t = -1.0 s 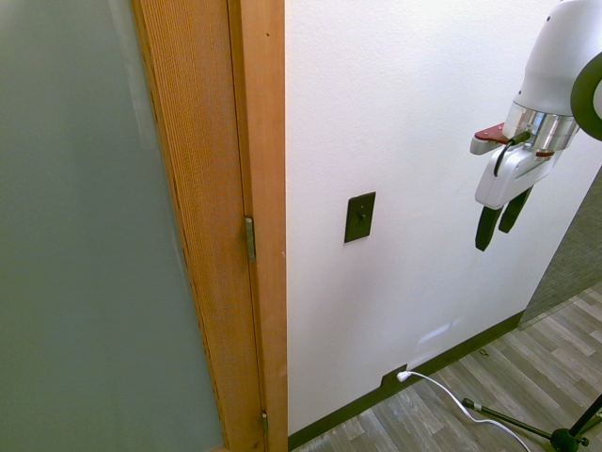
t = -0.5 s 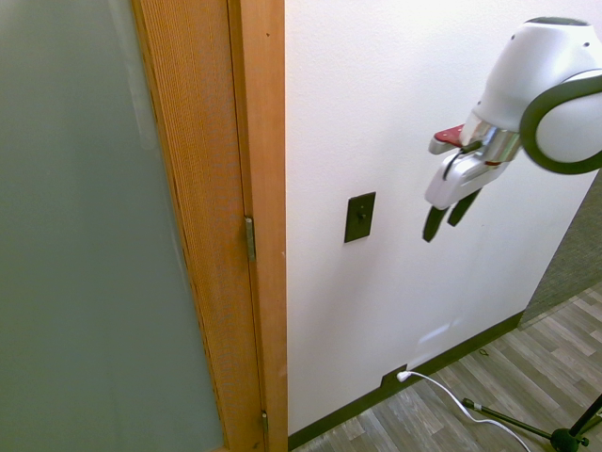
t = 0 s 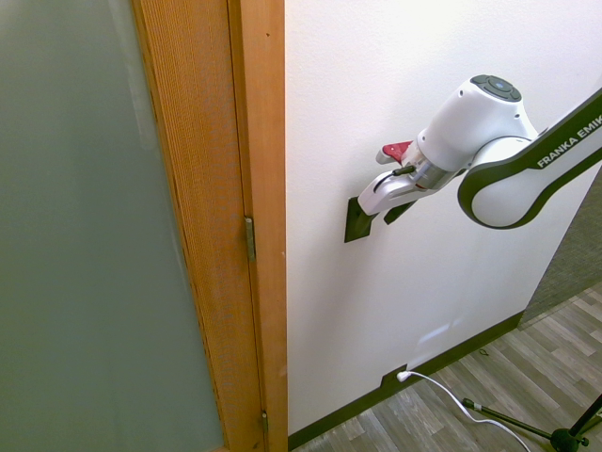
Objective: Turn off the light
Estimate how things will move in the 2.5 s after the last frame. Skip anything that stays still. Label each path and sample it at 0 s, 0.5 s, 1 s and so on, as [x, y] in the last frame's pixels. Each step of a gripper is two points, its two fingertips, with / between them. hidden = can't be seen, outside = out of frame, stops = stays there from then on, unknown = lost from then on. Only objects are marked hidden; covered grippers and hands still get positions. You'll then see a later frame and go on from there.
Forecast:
robot gripper: [357, 235]/[387, 223] [350, 231]/[381, 219] [357, 222]/[377, 217] [358, 220]/[364, 219] [358, 223]/[364, 222] [358, 226]/[363, 225]

